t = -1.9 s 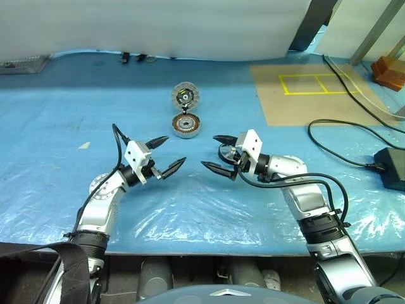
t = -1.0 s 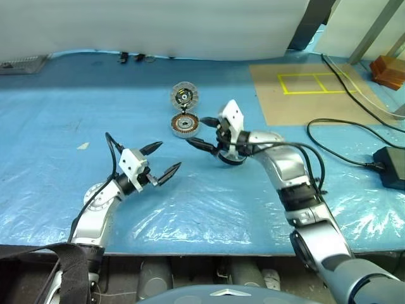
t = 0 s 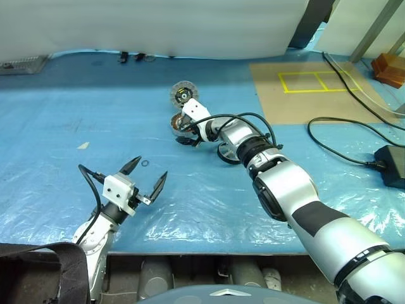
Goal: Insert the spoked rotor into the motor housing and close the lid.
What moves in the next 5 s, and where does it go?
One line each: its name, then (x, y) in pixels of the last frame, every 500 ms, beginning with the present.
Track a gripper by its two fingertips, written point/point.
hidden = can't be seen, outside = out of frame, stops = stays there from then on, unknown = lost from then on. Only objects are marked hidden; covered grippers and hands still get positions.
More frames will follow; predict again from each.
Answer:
motor housing with copper windings: (185, 124) (183, 127) (179, 136) (180, 136) (180, 136) (181, 136) (182, 136) (182, 137) (182, 139) (184, 165) (179, 170)
round grey motor lid: (184, 95) (184, 98) (192, 108) (194, 108) (194, 108) (195, 108) (196, 108) (195, 109) (191, 111) (188, 131) (177, 136)
left gripper: (141, 156)/(168, 171) (141, 158)/(166, 173) (142, 155)/(167, 170) (144, 153)/(169, 168) (144, 154)/(168, 169) (145, 154)/(169, 169) (146, 154)/(170, 170) (148, 151)/(171, 167) (149, 146)/(171, 163) (144, 151)/(166, 172) (147, 159)/(167, 181)
right gripper: (180, 122)/(175, 139) (174, 128)/(170, 146) (175, 136)/(167, 156) (177, 136)/(172, 149) (177, 136)/(173, 147) (178, 137)/(174, 150) (179, 138)/(176, 154) (181, 140)/(181, 156) (185, 142)/(189, 156) (187, 163)/(194, 177) (182, 167)/(190, 189)

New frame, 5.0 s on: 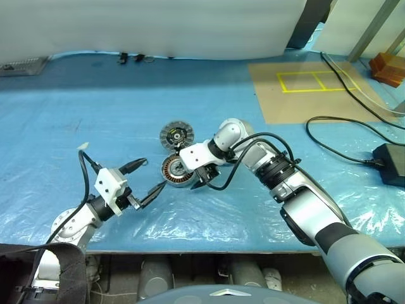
small metal ring: (146, 163) (146, 163) (146, 163) (146, 163) (146, 163) (147, 165) (149, 166) (162, 166) (175, 166) (185, 166) (185, 166)
left gripper: (147, 159)/(167, 181) (153, 151)/(171, 174) (140, 148)/(159, 166) (134, 150)/(154, 164) (142, 158)/(158, 168) (144, 160)/(154, 167) (147, 163)/(153, 167) (160, 163)/(165, 168) (173, 162)/(178, 168) (184, 161)/(187, 168) (183, 161)/(187, 169)
right gripper: (182, 167)/(190, 189) (165, 134)/(174, 167) (197, 140)/(193, 168) (218, 150)/(208, 174) (219, 156)/(209, 180) (218, 158)/(208, 182) (216, 156)/(205, 180) (217, 157)/(206, 181) stops

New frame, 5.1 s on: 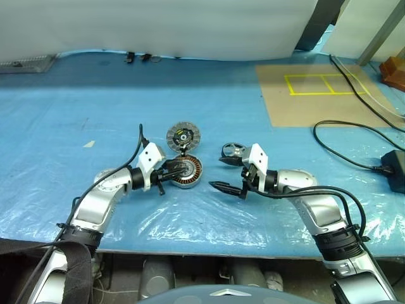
left gripper: (183, 161)/(187, 169) (184, 162)/(188, 169) (186, 163)/(189, 170) (186, 161)/(189, 168) (183, 154)/(187, 163) (189, 162)/(190, 165) (191, 165)/(192, 167) (194, 163)/(195, 165) (190, 169)/(191, 172) (189, 170)/(190, 173) (187, 174)/(189, 176)

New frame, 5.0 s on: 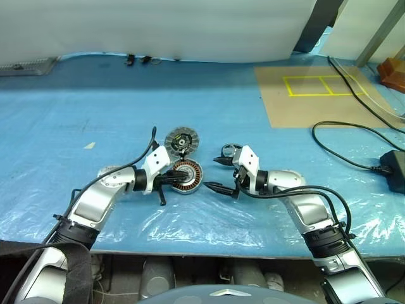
round grey motor lid: (182, 142) (184, 143) (186, 139) stops
left gripper: (187, 174)/(189, 176) (189, 175)/(190, 177) (186, 162)/(188, 165) (191, 169)/(192, 172) (190, 169)/(192, 172) (189, 167)/(190, 169) (189, 167)/(190, 169) (188, 157)/(191, 167) (184, 161)/(186, 164) (189, 168)/(189, 170) (191, 168)/(192, 170)

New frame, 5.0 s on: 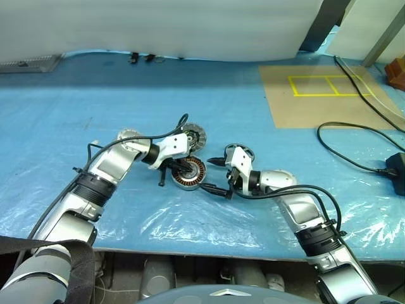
left gripper: (191, 168)/(192, 170) (191, 167)/(192, 169) (190, 169)/(190, 171) (191, 170)/(191, 173) (188, 166)/(187, 169) (188, 162)/(187, 165) (189, 164)/(188, 167) (190, 163)/(190, 166) (190, 148)/(191, 151) (186, 160)/(187, 163) (189, 157)/(190, 159)

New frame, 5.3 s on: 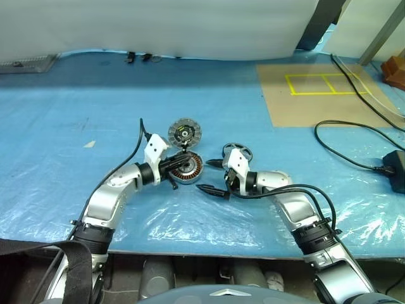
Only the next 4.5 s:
spoked rotor: (238, 154) (238, 154) (238, 154) (238, 154) (239, 153) (238, 151) (223, 149) (202, 150) (194, 154) (185, 158)
left gripper: (190, 155)/(192, 157) (184, 158)/(186, 161) (180, 158)/(181, 160) (177, 156)/(178, 158) (175, 157)/(176, 159) (175, 157)/(176, 159) (168, 157)/(170, 159) (162, 160)/(164, 162) (164, 164)/(165, 166) (165, 168)/(166, 170)
right gripper: (206, 162)/(196, 185) (220, 144)/(210, 165) (235, 129)/(225, 147) (241, 139)/(232, 154) (242, 144)/(235, 156) (240, 147)/(235, 154) (223, 145)/(221, 150) (203, 146)/(202, 152) (195, 150)/(194, 157) (187, 155)/(186, 161)

